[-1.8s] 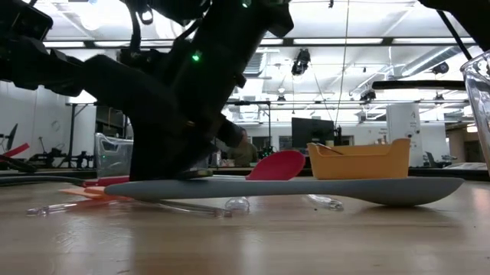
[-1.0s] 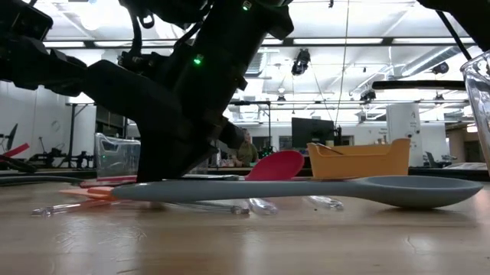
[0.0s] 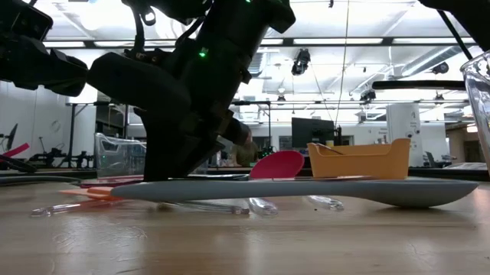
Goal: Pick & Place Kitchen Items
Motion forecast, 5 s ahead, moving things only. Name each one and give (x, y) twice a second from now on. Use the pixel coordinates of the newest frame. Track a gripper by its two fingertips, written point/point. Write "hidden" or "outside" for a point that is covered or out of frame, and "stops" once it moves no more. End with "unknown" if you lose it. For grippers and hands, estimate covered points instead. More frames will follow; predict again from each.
metal fork: (161, 183) (160, 183) (159, 181) (163, 179) (168, 178) (184, 154) (215, 131) (252, 96) (290, 74) (334, 84) (351, 112)
robot's right gripper: (144, 191)/(156, 190) (143, 192)/(155, 191) (145, 190)/(150, 190) (149, 185)/(154, 185) (154, 183)/(159, 183) (166, 154)/(170, 154) (211, 135)/(213, 134) (254, 101)/(256, 100) (282, 69)/(284, 68) (324, 83)/(327, 82) (343, 117)/(345, 116)

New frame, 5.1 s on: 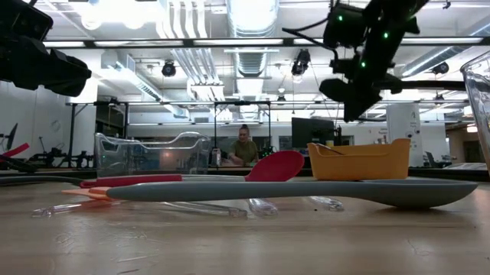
metal fork: (353, 119) (354, 139) (350, 155) stops
robot's left gripper: (87, 81)/(85, 80) (87, 81)/(85, 80) (87, 81)/(85, 80) (87, 81)/(85, 80) (87, 81)/(85, 81) (96, 36)/(94, 35) (107, 8)/(105, 5) (140, 30)/(135, 13) (174, 84)/(169, 75) (200, 146)/(193, 142) (198, 174)/(188, 173)
robot's right gripper: (344, 121)/(346, 120) (353, 141)/(355, 141) (355, 151)/(360, 150) (329, 116)/(338, 116) (307, 84)/(315, 87) (294, 62)/(299, 67) (296, 56)/(296, 58) (291, 54)/(291, 54) (290, 53)/(290, 53) (287, 47)/(287, 47) (287, 49)/(287, 49)

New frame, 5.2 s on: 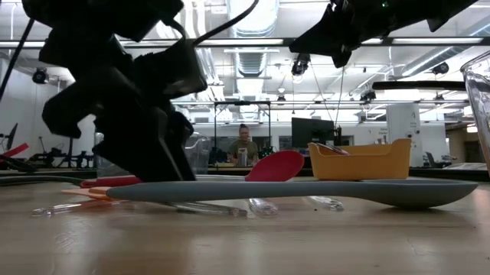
iridescent table knife: hidden hidden (219, 154) (240, 114) (261, 79) (268, 67) (273, 57) (274, 56) (273, 56) (281, 78) (298, 100)
robot's left gripper: (196, 187)/(186, 190) (194, 186)/(192, 187) (210, 152)/(209, 152) (213, 105)/(213, 107) (226, 79)/(225, 82) (233, 66)/(232, 69) (238, 59)/(238, 62) (239, 60)/(239, 63) (239, 59)/(239, 63) (239, 52)/(239, 63) (234, 59)/(235, 70)
robot's right gripper: (287, 49)/(287, 49) (287, 49)/(287, 49) (287, 49)/(287, 49) (294, 42)/(294, 46) (305, 39)/(303, 62) (305, 40)/(303, 61) (305, 43)/(304, 60) (304, 53)/(304, 54) (303, 57)/(303, 57) (299, 70)/(299, 70) (316, 98)/(316, 98)

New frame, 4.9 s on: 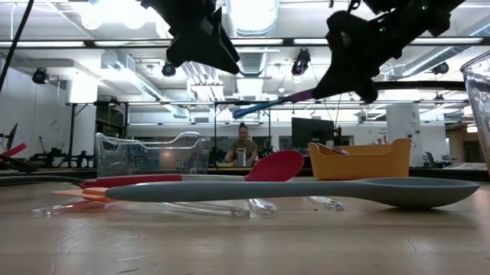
iridescent table knife: (289, 99) (331, 105) (343, 121) (349, 136) (349, 148) (347, 156) stops
robot's left gripper: (235, 58)/(235, 69) (231, 64)/(232, 74) (230, 65)/(232, 75) (230, 66)/(231, 76) (230, 66)/(231, 76) (230, 67)/(231, 77) (233, 74)/(234, 80) (218, 90)/(217, 97) (202, 121)/(203, 128) (201, 142)/(204, 148) (201, 162)/(203, 166)
robot's right gripper: (310, 97)/(310, 97) (344, 102)/(344, 102) (351, 123)/(351, 123) (356, 140)/(356, 140) (360, 151)/(360, 151) (355, 148)/(360, 146) (322, 112)/(327, 117) (297, 72)/(298, 82) (294, 57)/(294, 65) stops

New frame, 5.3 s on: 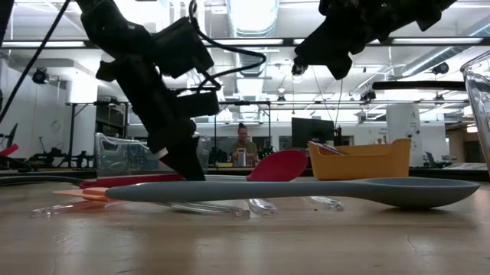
red spoon with metal shaft: (194, 174) (201, 173) (225, 144) (237, 106) (240, 97) (243, 92) (252, 83) (273, 71) (330, 59) (388, 48) (457, 57)
robot's left gripper: (201, 181)/(203, 185) (207, 181)/(207, 183) (217, 144)/(217, 146) (225, 107)/(225, 107) (229, 98)/(228, 97) (233, 90)/(233, 89) (233, 90)/(233, 89) (247, 75)/(248, 76) (253, 16)/(253, 13) (244, 1)/outside (244, 1)/outside
robot's right gripper: (292, 54)/(292, 62) (294, 55)/(293, 65) (302, 70)/(302, 80) (307, 61)/(306, 74) (305, 49)/(305, 59) (294, 74)/(297, 81) (302, 90)/(303, 91) (323, 73)/(323, 74) (376, 54)/(376, 55) (487, 48)/(486, 50) outside

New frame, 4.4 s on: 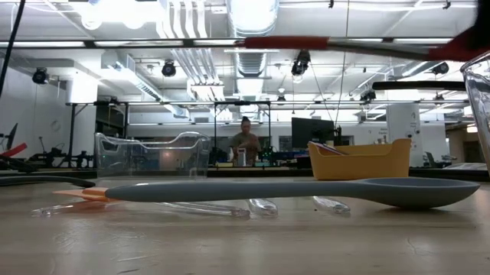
red spoon with metal shaft: (379, 47) (448, 56) (476, 30) (467, 95) (471, 73) stops
grey silicone spoon: (292, 191) (292, 191) (292, 191) (292, 191) (292, 191) (292, 191) (292, 191) (292, 191) (317, 189) (296, 131) (287, 63)
clear plastic bin: (481, 118) (481, 119) (477, 100) (474, 101) (479, 125) stops
black-handled utensil: (444, 86) (444, 86) (452, 75) (463, 107) (462, 93) stops
robot's left gripper: outside (244, 2)/outside outside (245, 0)/outside (242, 8)/(242, 0) (229, 56)/(227, 45) (247, 125)/(243, 117) (272, 192)/(268, 195) (259, 187)/(256, 188) (250, 128)/(248, 128) (236, 62)/(234, 62)
robot's right gripper: (467, 52)/(467, 53) outside outside outside outside outside outside outside/(485, 13) outside/(487, 12) outside/(484, 2) outside/(435, 12)

